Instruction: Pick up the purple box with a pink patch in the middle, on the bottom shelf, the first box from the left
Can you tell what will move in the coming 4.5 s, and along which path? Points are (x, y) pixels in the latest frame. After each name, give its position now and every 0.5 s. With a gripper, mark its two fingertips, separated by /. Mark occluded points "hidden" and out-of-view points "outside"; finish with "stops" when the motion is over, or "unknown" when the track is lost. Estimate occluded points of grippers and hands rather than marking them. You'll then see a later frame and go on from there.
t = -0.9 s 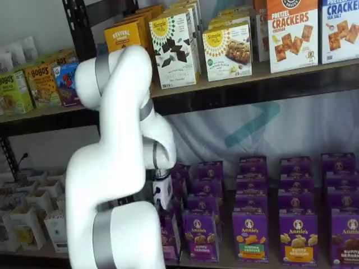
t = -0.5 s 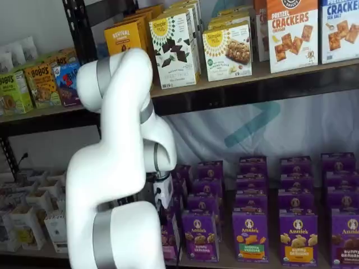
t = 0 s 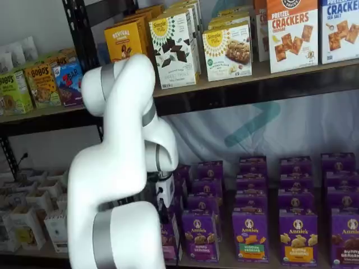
gripper: (166, 222)/(172, 204) (166, 223)/(172, 206) (165, 227)/(170, 211) (164, 232)/(170, 216) (164, 235)/(170, 219) (165, 235)/(169, 223) (165, 234)/(169, 224) (166, 234)/(169, 226) stops

